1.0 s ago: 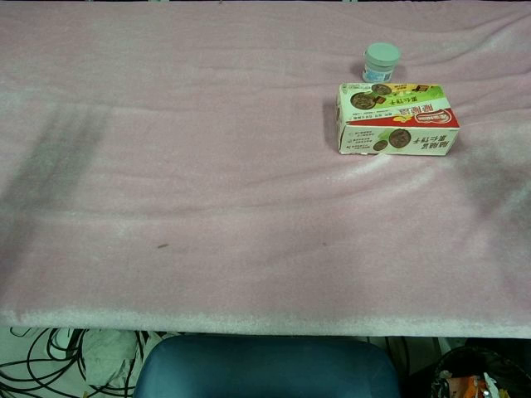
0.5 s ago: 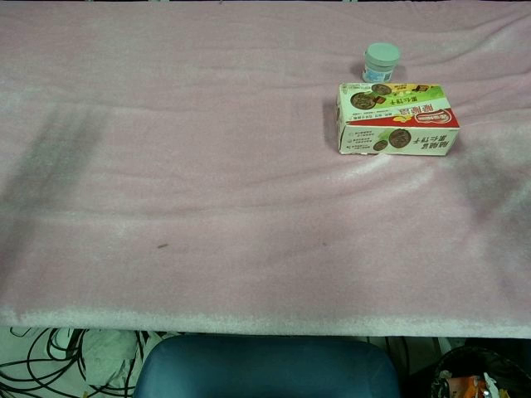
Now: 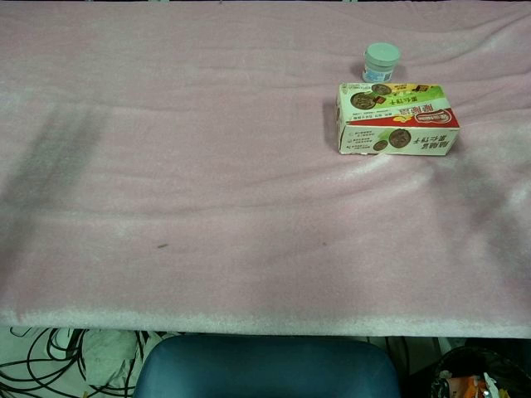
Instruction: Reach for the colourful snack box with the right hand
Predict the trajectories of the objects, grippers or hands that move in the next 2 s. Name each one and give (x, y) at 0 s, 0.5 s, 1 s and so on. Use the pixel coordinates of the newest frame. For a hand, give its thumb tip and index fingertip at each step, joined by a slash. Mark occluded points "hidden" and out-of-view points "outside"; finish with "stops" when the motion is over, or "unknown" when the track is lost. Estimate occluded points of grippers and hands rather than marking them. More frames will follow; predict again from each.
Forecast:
colourful snack box: (397, 119) (397, 119) (397, 118) (404, 112) (427, 93)
robot hand: outside (415, 143)/(376, 35) (389, 140)/(347, 53) (397, 151)/(357, 69) (415, 141)/(379, 30)

